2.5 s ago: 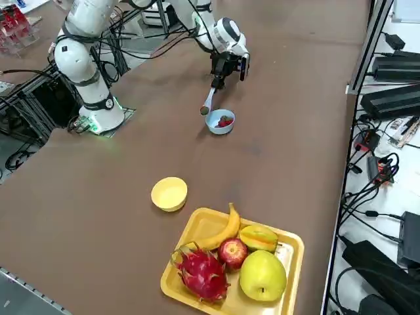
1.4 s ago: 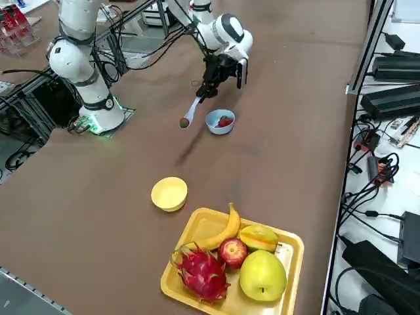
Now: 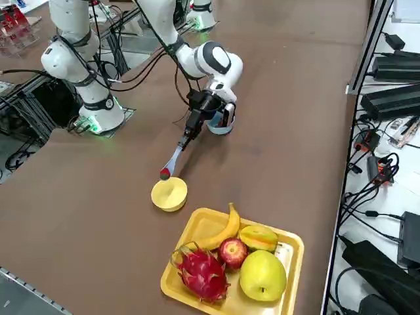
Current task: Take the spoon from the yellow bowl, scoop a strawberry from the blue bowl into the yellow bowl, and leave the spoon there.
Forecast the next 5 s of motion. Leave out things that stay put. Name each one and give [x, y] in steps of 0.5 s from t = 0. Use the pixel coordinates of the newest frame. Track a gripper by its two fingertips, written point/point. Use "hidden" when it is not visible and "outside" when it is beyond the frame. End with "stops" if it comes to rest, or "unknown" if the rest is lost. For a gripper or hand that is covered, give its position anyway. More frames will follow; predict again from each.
light blue spoon: [170, 165] [171, 172] [171, 173] [172, 174] [173, 175] [173, 171] [174, 168] [173, 170] [172, 175] [172, 180] [173, 185]
red strawberry with green top: [165, 174] [165, 180] [168, 187] [171, 193] [175, 199] stops
gripper: [180, 147]/[181, 148] [181, 155]/[181, 155] [186, 155]/[186, 155] [186, 160]/[184, 160] [187, 161]/[185, 160] [189, 157]/[188, 156] [189, 151]/[189, 151] [185, 156]/[185, 156] [184, 160]/[184, 160] [183, 165]/[184, 165] [183, 168]/[183, 169]

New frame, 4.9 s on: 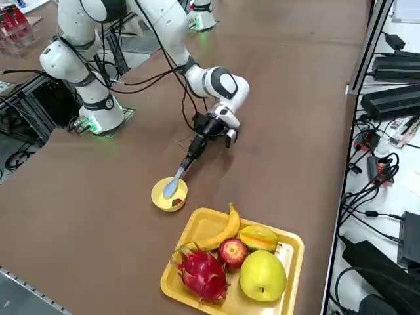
gripper: [183, 168]/[183, 168] [183, 168]/[184, 171] [184, 165]/[186, 171] [190, 162]/[192, 169] [205, 151]/[207, 155] [215, 134]/[218, 136] [218, 116]/[224, 114] [211, 99]/[221, 91] [205, 71]/[217, 59] [203, 48]/[216, 34] [201, 36]/[214, 23]

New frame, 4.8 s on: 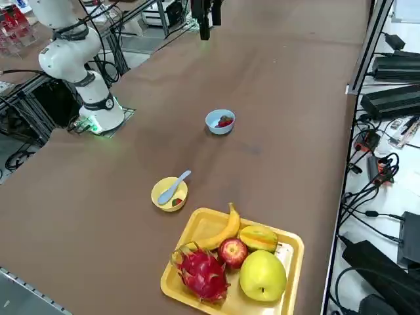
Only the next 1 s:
gripper: [204, 40]/[217, 26] [195, 37]/[208, 24] [188, 39]/[202, 25]

